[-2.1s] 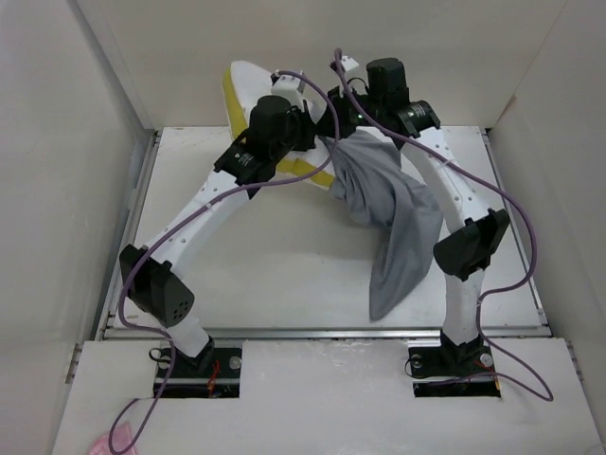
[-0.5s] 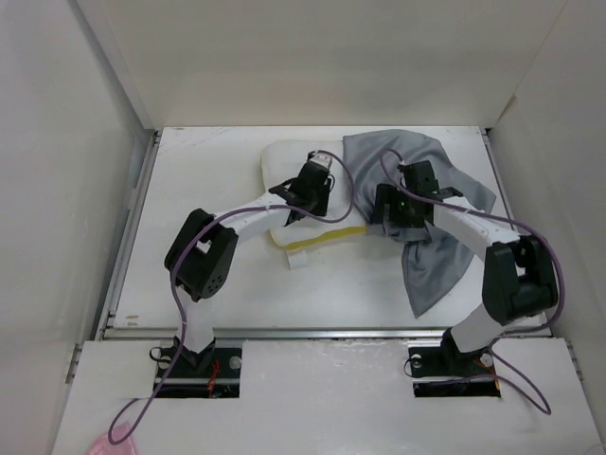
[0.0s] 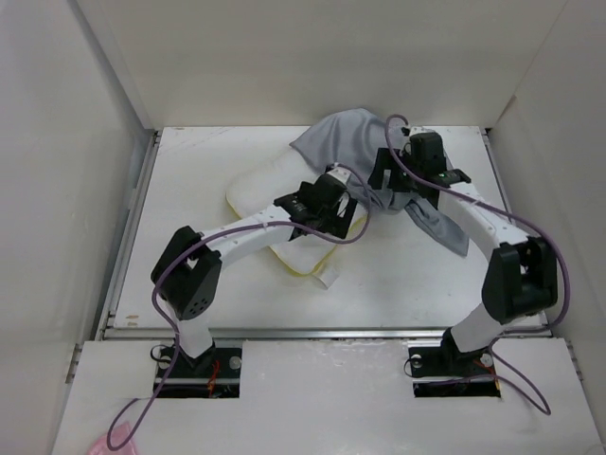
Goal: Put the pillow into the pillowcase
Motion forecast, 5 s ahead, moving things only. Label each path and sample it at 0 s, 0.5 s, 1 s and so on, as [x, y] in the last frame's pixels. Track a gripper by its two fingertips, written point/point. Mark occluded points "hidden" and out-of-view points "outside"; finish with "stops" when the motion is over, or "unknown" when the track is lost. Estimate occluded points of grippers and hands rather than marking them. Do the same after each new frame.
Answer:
white pillow with yellow edge: [315, 197] [315, 197] [319, 191] [330, 187] [330, 185] [353, 180] [355, 191] [346, 202] [344, 205] [347, 209] [367, 227]
gray pillowcase: [385, 170] [383, 168] [386, 161] [390, 159] [386, 155] [442, 181] [444, 208] [436, 220] [431, 218] [423, 206] [387, 163]
robot's left gripper: [310, 215]/[342, 227] [313, 229]/[338, 248] [331, 216]/[334, 218] [349, 192]/[352, 194] [347, 188]/[350, 189] [355, 177]/[358, 178] [355, 186]/[359, 188] [317, 226]/[344, 234] [295, 173]/[330, 175] [300, 193]/[301, 193] [308, 231]/[340, 239]
robot's right gripper: [370, 181]/[396, 183] [378, 201]/[405, 204] [382, 220]/[403, 220] [377, 189]/[398, 190] [386, 172]/[386, 172] [353, 199]/[353, 199] [342, 235]/[357, 217] [365, 215]/[391, 200] [386, 221]/[417, 226] [374, 216]/[403, 219] [373, 180]/[403, 180]

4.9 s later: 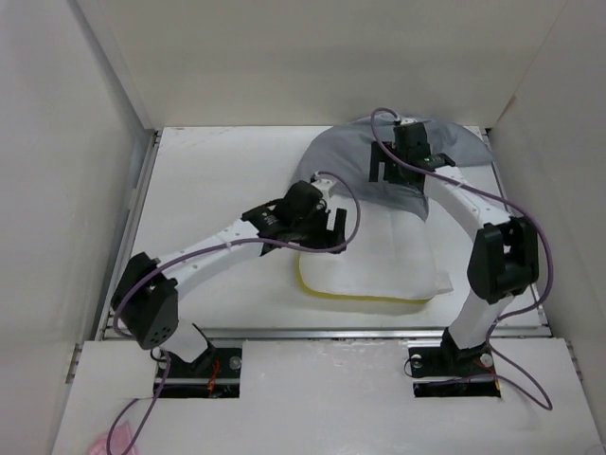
white pillow with yellow edge: [367, 227] [368, 227] [375, 224] [384, 227] [389, 227] [378, 214] [351, 180] [320, 187] [302, 204] [301, 206] [283, 205]
gray pillowcase: [387, 163] [388, 163] [390, 163] [400, 160] [407, 156] [381, 151] [314, 139] [291, 151] [278, 181] [277, 185] [278, 172]
robot's left gripper: [317, 239]/[344, 246] [231, 201]/[265, 190] [246, 203]/[278, 199] [288, 201]/[318, 212] [314, 184]/[319, 186] [336, 190]/[337, 191] [342, 222]/[343, 223] [329, 233]/[330, 233] [293, 228]/[330, 236] [307, 237]/[341, 244] [268, 212]/[302, 212]
robot's right gripper: [372, 176]/[402, 176] [312, 243]/[340, 231] [335, 231]/[335, 231] [356, 218]/[356, 218] [364, 212]/[364, 212] [368, 202]/[368, 202] [356, 154]/[356, 154] [331, 157]/[335, 157] [326, 205]/[353, 192] [356, 217]/[377, 216] [324, 243]/[340, 236]

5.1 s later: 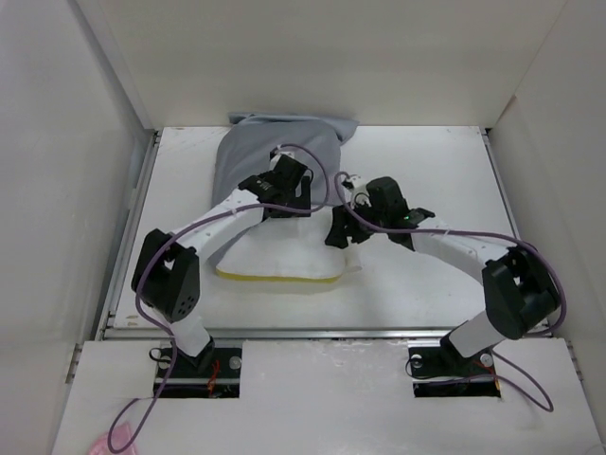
white pillow with yellow edge: [281, 205] [281, 205] [280, 202] [278, 196] [278, 190] [287, 196] [292, 216] [298, 221] [304, 215] [345, 185] [364, 204]
gray pillowcase: [278, 171] [278, 171] [278, 169] [277, 165] [278, 161] [291, 168] [295, 182] [298, 187] [306, 188] [352, 181] [374, 194]
robot's left gripper: [268, 211]/[302, 211] [312, 240]/[346, 250] [319, 247]/[321, 248] [312, 226]/[315, 226] [314, 203]/[317, 203] [306, 209]/[332, 206] [304, 247]/[342, 251] [308, 269]/[342, 279] [309, 281]/[311, 281] [312, 216]/[314, 215] [297, 252]/[331, 249]
robot's right gripper: [326, 241]/[342, 233] [369, 197]/[391, 200] [362, 209]/[382, 208] [326, 203]/[345, 198] [342, 202]/[342, 202] [351, 233]/[351, 233] [359, 240]/[359, 240] [360, 239]/[360, 239] [362, 238]/[362, 238] [379, 244]/[379, 244] [374, 264]/[386, 259]

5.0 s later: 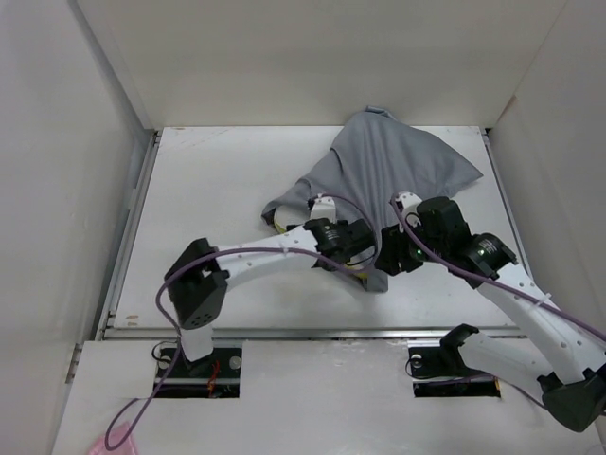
white pillow with yellow edge: [364, 204] [365, 206] [365, 206] [365, 206] [372, 204] [383, 202] [392, 201] [400, 197] [399, 196] [400, 198] [389, 187]
gray pillowcase: [374, 194] [374, 196] [374, 196] [374, 196] [380, 196] [392, 196] [401, 198] [406, 197] [406, 196] [403, 199] [382, 197]
robot's left gripper: [296, 255]/[331, 252] [248, 255]/[281, 237] [232, 227]/[261, 210] [232, 228]/[260, 214] [259, 219]/[283, 214] [276, 212]/[292, 210] [298, 206]/[301, 206] [281, 218]/[300, 220] [298, 212]/[317, 215] [295, 203]/[296, 203] [271, 219]/[272, 219]
robot's right gripper: [374, 265]/[388, 258] [348, 268]/[365, 251] [295, 254]/[309, 234] [306, 231]/[306, 231] [310, 223]/[310, 223] [324, 218]/[324, 218] [333, 214]/[333, 214] [345, 198]/[345, 198] [344, 201]/[344, 201] [348, 210]/[348, 210] [346, 187]/[346, 187]

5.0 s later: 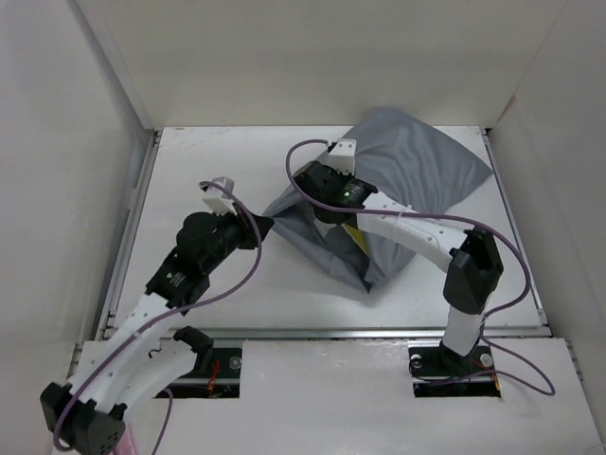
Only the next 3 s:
white pillow with yellow edge: [388, 187] [351, 199] [347, 201] [343, 207] [339, 214] stops
gray pillowcase: [382, 197] [349, 209] [339, 219] [332, 227] [323, 237] [319, 240] [318, 240]
robot's left gripper: [271, 219]/[272, 219] [250, 236]/[252, 235] [227, 262]/[252, 245] [223, 265]/[248, 245] [214, 253]/[241, 232] [217, 251]/[246, 230] [212, 216]/[244, 196]
robot's right gripper: [346, 187]/[346, 187] [286, 239]/[310, 222] [288, 252]/[303, 233] [294, 260]/[294, 260] [304, 324]/[304, 324] [290, 265]/[312, 234] [387, 161]/[422, 164]

